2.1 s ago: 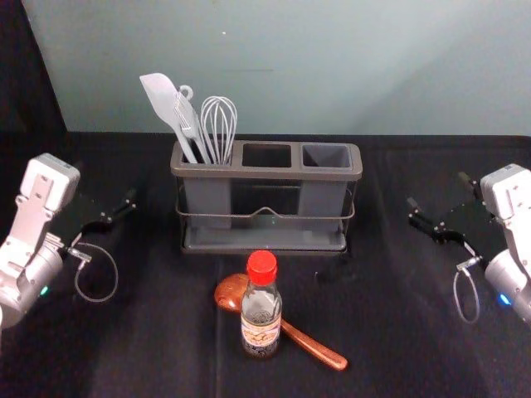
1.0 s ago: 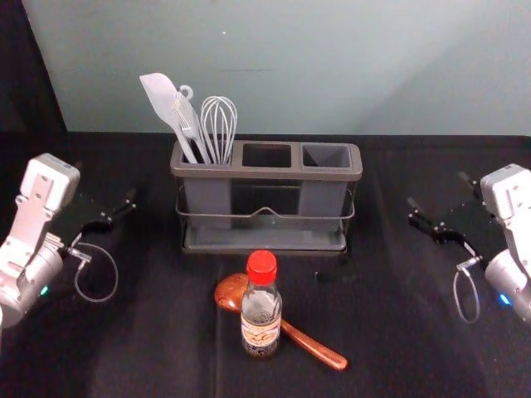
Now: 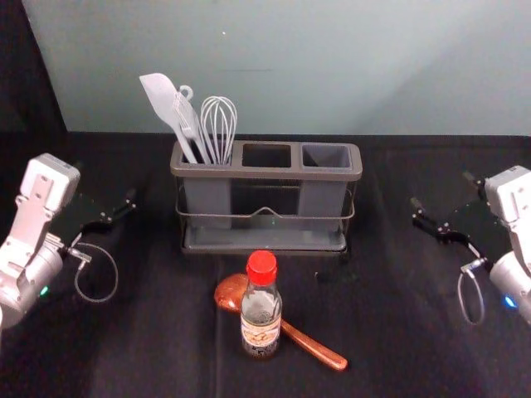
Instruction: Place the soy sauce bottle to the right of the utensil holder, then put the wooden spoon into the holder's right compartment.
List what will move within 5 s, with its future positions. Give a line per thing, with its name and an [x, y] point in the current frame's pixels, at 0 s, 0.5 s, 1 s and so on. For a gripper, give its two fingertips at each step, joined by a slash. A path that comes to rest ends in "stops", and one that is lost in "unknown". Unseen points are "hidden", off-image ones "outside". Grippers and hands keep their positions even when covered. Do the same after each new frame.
soy sauce bottle with red cap: [261, 307] [261, 307] [261, 307] [261, 307] [261, 307] [261, 307] [261, 307] [262, 307] [269, 300] [303, 270] [357, 255]
robot's right gripper: [419, 203]/[467, 178] [412, 231]/[463, 204] [367, 255]/[419, 224] [315, 278]/[363, 241] [275, 300]/[320, 257] [243, 294]/[288, 248] [233, 287]/[275, 245] [240, 278]/[263, 254] [249, 274]/[266, 257] [296, 233]/[315, 217] [366, 216]/[386, 203]

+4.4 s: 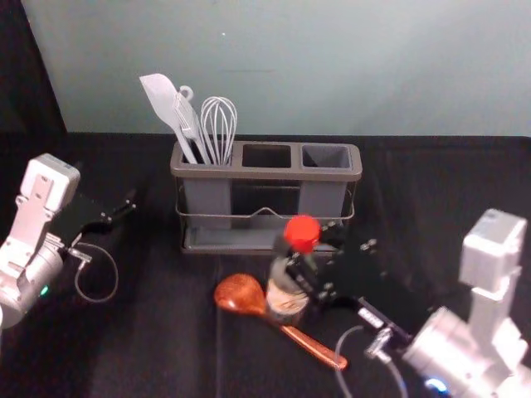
soy sauce bottle with red cap: [292, 273] [346, 258] [401, 243] [402, 226] [401, 209] [394, 194] [382, 188] [377, 189] [373, 189] stops
robot's right gripper: [279, 242]/[298, 225] [352, 219]/[372, 206] [399, 207]/[420, 196] [402, 191]/[423, 180] [394, 176]/[414, 166] [389, 157]/[407, 149] [381, 152]/[399, 145] [379, 152]/[396, 146] [374, 152]/[406, 142] [380, 143]/[434, 123] [301, 208]/[350, 178]

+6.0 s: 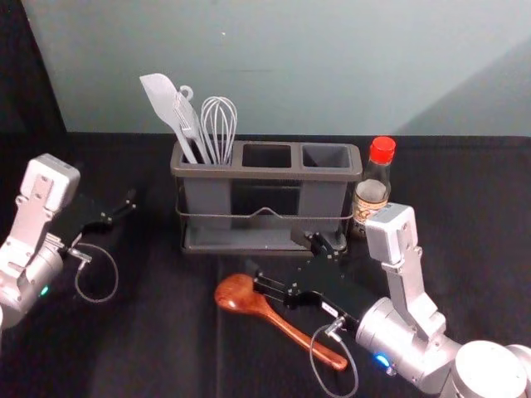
wooden spoon: [272, 316] [272, 316] [272, 316] [272, 316] [272, 316] [272, 316] [272, 316] [271, 317] [273, 315] [280, 308] [312, 270]
robot's right gripper: [252, 266]/[295, 234] [240, 283]/[282, 251] [233, 296]/[275, 263] [225, 306]/[265, 272] [217, 307]/[256, 272] [217, 310]/[255, 275] [219, 310]/[257, 275] [219, 313]/[256, 278] [223, 307]/[255, 278] [231, 298]/[264, 269] [259, 250]/[300, 223]

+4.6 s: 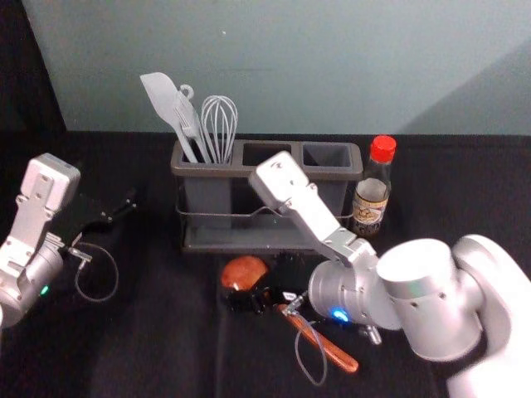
wooden spoon: [281, 307] [319, 260] [354, 208] [357, 201] [350, 169] [343, 137] [335, 99] [328, 61] [324, 69] [321, 90] [321, 113]
robot's right gripper: [232, 293]/[266, 263] [273, 235]/[317, 209] [316, 175]/[369, 153] [318, 171]/[373, 148] [319, 171]/[374, 148] [298, 103]/[352, 71] [279, 37]/[329, 8] [296, 16]/outside [300, 30]/[346, 18] [303, 50]/[347, 39] [300, 78]/[343, 67]

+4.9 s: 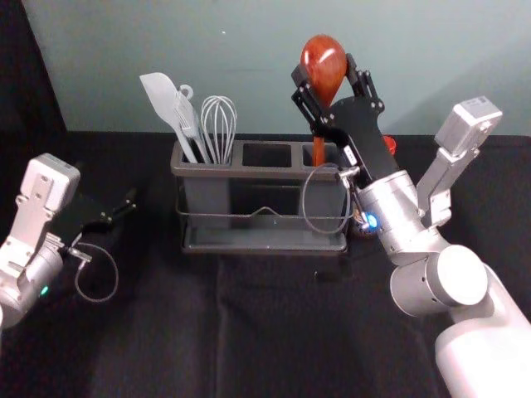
wooden spoon: [320, 110] [322, 124] [324, 138] [329, 149] [338, 151] stops
robot's right gripper: [301, 71]/[345, 61] [301, 91]/[343, 81] [299, 93]/[347, 82] [311, 67]/[365, 54] [386, 20]/[451, 1] [491, 38]/outside [484, 137]/outside [453, 149]/[506, 134] [417, 154]/[466, 137] [410, 160]/[458, 143] [410, 160]/[459, 142]

